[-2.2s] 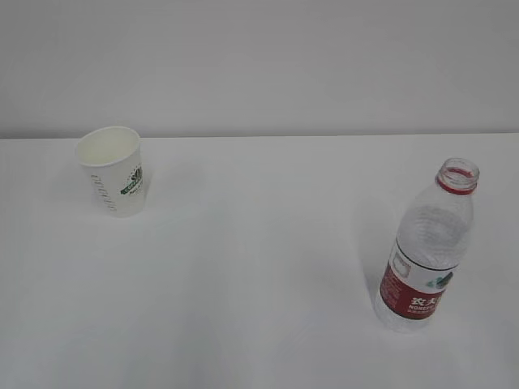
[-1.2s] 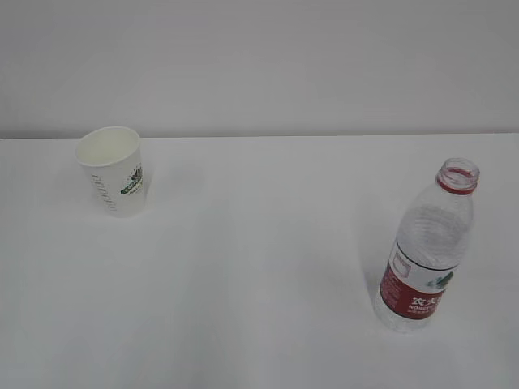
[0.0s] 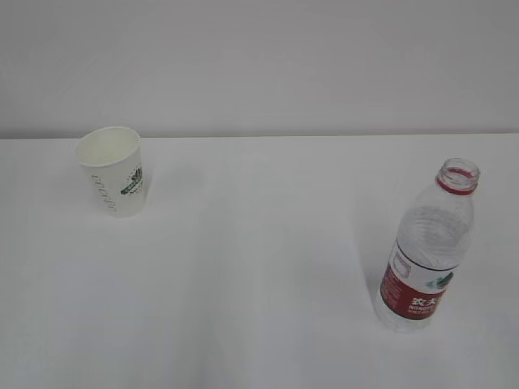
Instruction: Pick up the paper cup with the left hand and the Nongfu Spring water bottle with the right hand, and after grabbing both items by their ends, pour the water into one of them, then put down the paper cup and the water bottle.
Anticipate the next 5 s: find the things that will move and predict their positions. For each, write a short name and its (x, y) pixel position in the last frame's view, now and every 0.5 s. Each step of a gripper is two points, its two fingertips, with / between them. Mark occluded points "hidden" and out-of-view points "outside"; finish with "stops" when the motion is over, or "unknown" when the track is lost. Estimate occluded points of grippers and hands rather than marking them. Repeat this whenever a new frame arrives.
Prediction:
robot's left gripper: outside outside outside outside outside outside outside outside outside outside outside/(29, 170)

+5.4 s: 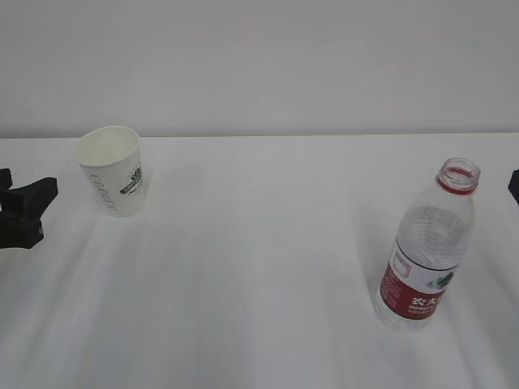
robot's left gripper: (11, 178)/(49, 185) (23, 187)/(59, 192) (52, 212)/(83, 216) (52, 223)/(84, 228) (55, 224)/(86, 229) (57, 224)/(88, 230) (57, 224)/(88, 230) (57, 224)/(88, 230) (57, 225)/(88, 231) (57, 226)/(88, 231) (60, 230)/(90, 236)
robot's right gripper: outside (512, 218)/outside (499, 239)/outside (458, 269)/(505, 248) (434, 282)/(476, 256) (416, 330)/(453, 306) (402, 285)/(439, 260) (395, 271)/(432, 245) (384, 265)/(419, 238) (382, 267)/(416, 240) (385, 265)/(413, 243)

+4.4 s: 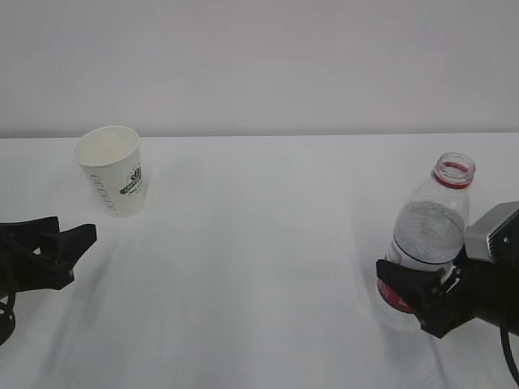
clear water bottle with red label: (423, 246) (423, 245) (423, 243) (423, 242) (446, 226) (469, 209) (502, 210) (517, 211) stops
robot's left gripper: (57, 226)/(88, 231) (59, 228)/(89, 234) (72, 248)/(100, 254) (74, 251)/(101, 257) (74, 251)/(101, 257) (74, 251)/(101, 257) (76, 251)/(102, 258) (77, 251)/(102, 258) (60, 245)/(87, 248) (66, 202)/(93, 205) (68, 201)/(112, 204)
robot's right gripper: (382, 268)/(416, 241) (385, 265)/(414, 243) (387, 263)/(412, 244) (388, 262)/(412, 244) (391, 259)/(413, 244) (428, 220)/(455, 209) (470, 240)/(501, 234) (493, 233)/outside stops

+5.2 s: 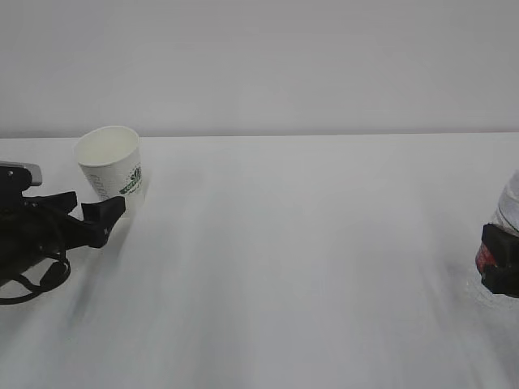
white paper cup: (114, 171) (115, 170) (120, 167) (116, 166) (118, 165) (118, 164) (114, 161) (116, 156) (119, 151) (139, 150) (173, 158)
robot's left gripper: (76, 200)/(118, 204) (92, 193)/(133, 197) (98, 185)/(138, 191) (91, 178)/(131, 181) (100, 181)/(139, 185) (105, 174)/(144, 178) (101, 173)/(137, 175) (104, 173)/(133, 174) (108, 164)/(136, 167) (131, 160)/(156, 167) (153, 159)/(174, 168)

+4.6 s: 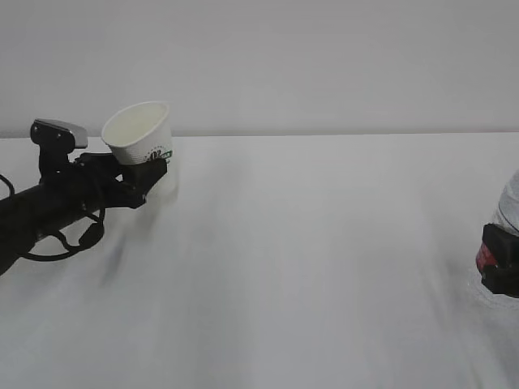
white paper cup: (144, 150) (181, 160) (218, 171) (255, 181) (309, 211) (352, 237) (368, 253) (374, 262) (382, 269) (395, 271) (413, 266)
robot's left gripper: (136, 159)/(160, 165) (156, 162)/(177, 170) (188, 179)/(206, 190) (248, 188)/(266, 205) (313, 216)/(332, 242) (333, 237)/(353, 265) (350, 253)/(370, 285) (353, 264)/(372, 297) (365, 271)/(386, 305) (367, 270)/(388, 303) (393, 268)/(416, 304)
robot's right gripper: (490, 233)/outside (490, 233)/outside (490, 233)/outside (490, 233)/outside (490, 233)/outside (487, 240)/outside (517, 224)/outside outside (514, 211)/outside (514, 218)/outside (514, 221)/outside

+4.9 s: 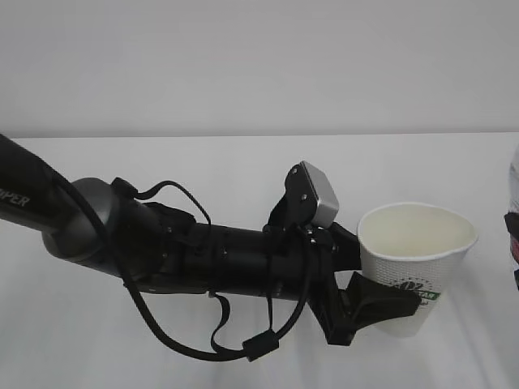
white paper cup: (412, 267) (420, 261) (427, 256) (433, 263) (439, 270) stops
clear water bottle with red label: (517, 208) (517, 205) (517, 202) (517, 202) (517, 202) (517, 201) (517, 200) (517, 198) (517, 197) (517, 186) (517, 177)
robot's left gripper: (389, 265)/(411, 300) (396, 274)/(419, 310) (402, 255)/(427, 289) (407, 259)/(432, 295) (412, 267)/(438, 304) stops
robot's right gripper: (514, 220)/outside (515, 223)/outside (516, 216)/outside (517, 212)/outside outside outside outside outside outside outside outside

